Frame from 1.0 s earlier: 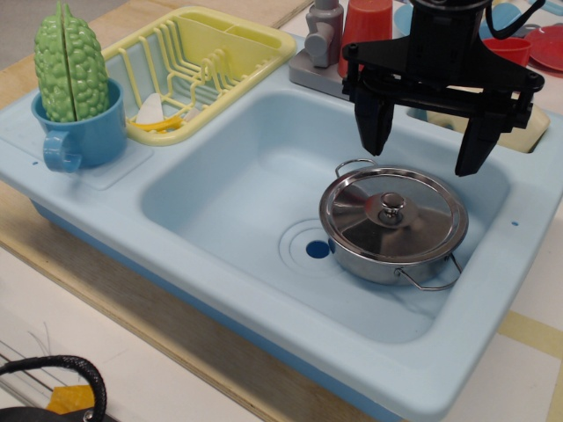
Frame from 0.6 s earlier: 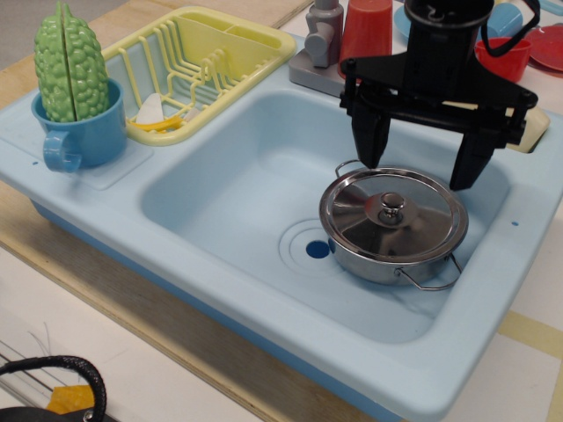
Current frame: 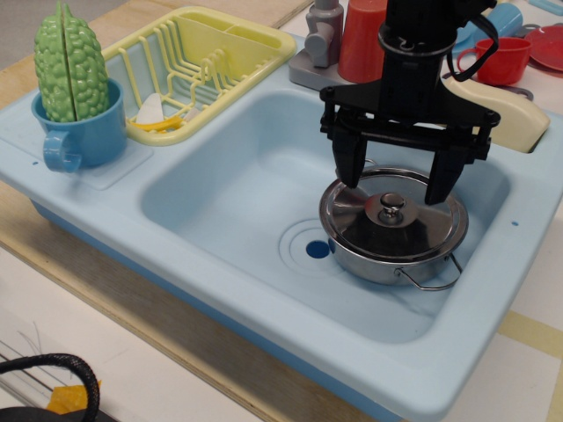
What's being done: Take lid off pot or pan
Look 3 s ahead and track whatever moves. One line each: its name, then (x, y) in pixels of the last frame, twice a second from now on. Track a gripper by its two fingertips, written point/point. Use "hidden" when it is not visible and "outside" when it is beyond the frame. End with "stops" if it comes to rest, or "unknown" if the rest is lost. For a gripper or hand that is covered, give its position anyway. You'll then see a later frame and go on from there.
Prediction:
steel pot lid: (393, 215) (392, 215) (386, 216) (377, 214) (328, 182) (274, 178) (234, 194)
black robot gripper: (351, 186)/(432, 204) (345, 206)/(416, 221) (369, 222)/(397, 224) (361, 220)/(386, 223) (315, 186)/(341, 190) (263, 183)/(290, 185) (227, 194)/(256, 197)

